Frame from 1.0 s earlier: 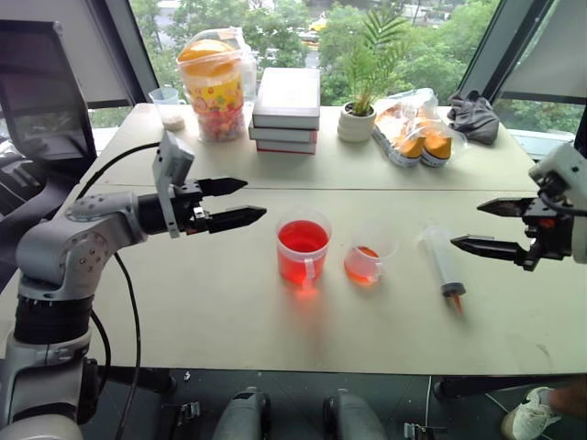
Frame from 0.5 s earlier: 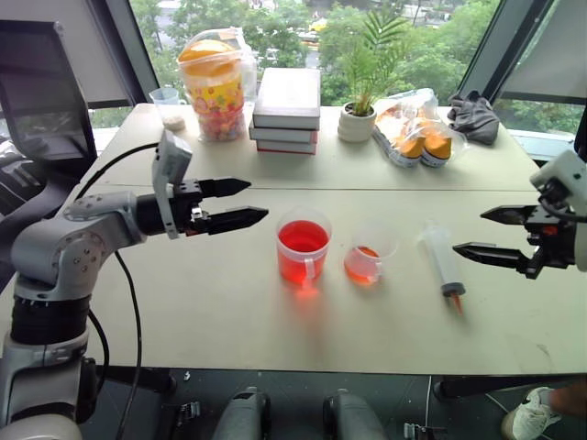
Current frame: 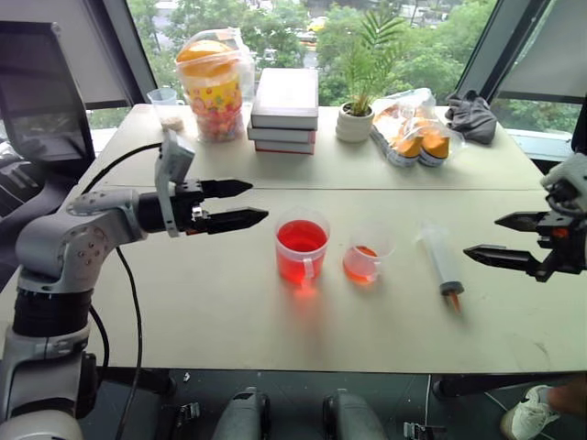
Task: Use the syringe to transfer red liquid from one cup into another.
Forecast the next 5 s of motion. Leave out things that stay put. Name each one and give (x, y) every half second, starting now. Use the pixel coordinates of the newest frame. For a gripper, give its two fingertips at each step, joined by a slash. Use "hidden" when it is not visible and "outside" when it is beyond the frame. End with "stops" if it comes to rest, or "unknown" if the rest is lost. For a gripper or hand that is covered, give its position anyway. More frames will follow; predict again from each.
clear plastic syringe: (444, 263) (444, 263) (444, 263) (440, 246) (387, 71) (341, 142) (303, 202) (302, 201) (302, 200) (303, 197) (302, 193)
left gripper: (253, 185)/(269, 213) (267, 190)/(282, 218) (270, 192)/(285, 221) (268, 190)/(284, 218) (268, 175)/(283, 203) (281, 160)/(298, 189) (295, 148)/(313, 177) (301, 147)/(313, 164) (307, 145)/(313, 151) (308, 138)/(313, 143) (305, 131)/(310, 136)
right gripper: (494, 222)/(463, 251) (437, 233)/(431, 238) (419, 252)/(415, 258) (426, 236)/(419, 241) (400, 59)/(362, 69) (348, 127)/(319, 142) (306, 185)/(283, 203) stops

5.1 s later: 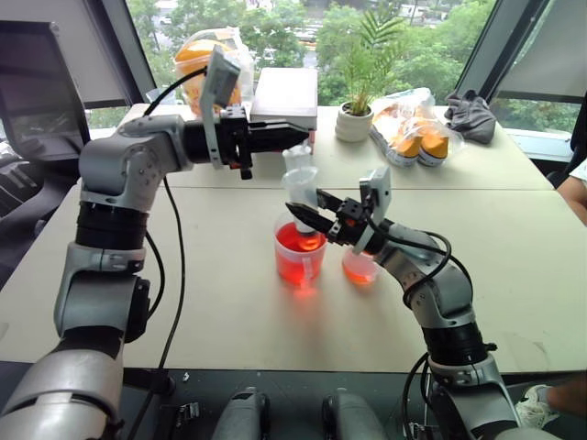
clear plastic syringe: (302, 192) (312, 172) (358, 152) (394, 176) (387, 188) (383, 192) (380, 195) (383, 197) (392, 184) (420, 155) (461, 198)
left gripper: (305, 129)/(309, 135) (283, 117)/(296, 142) (291, 126)/(304, 154) (331, 123)/(342, 146) (388, 126)/(395, 137) (397, 132)/(402, 138) (396, 141)/(401, 148) (395, 149)/(403, 160) (375, 143)/(393, 169) (313, 148)/(327, 172) (290, 172)/(304, 197)
right gripper: (308, 186)/(285, 203) (318, 169)/(293, 184) (362, 150)/(335, 160) (399, 174)/(371, 182) (392, 183)/(364, 194) (388, 184)/(360, 196) (386, 184)/(357, 196) (389, 184)/(361, 196) (399, 172)/(370, 182) (422, 147)/(397, 154) (447, 187)/(439, 193)

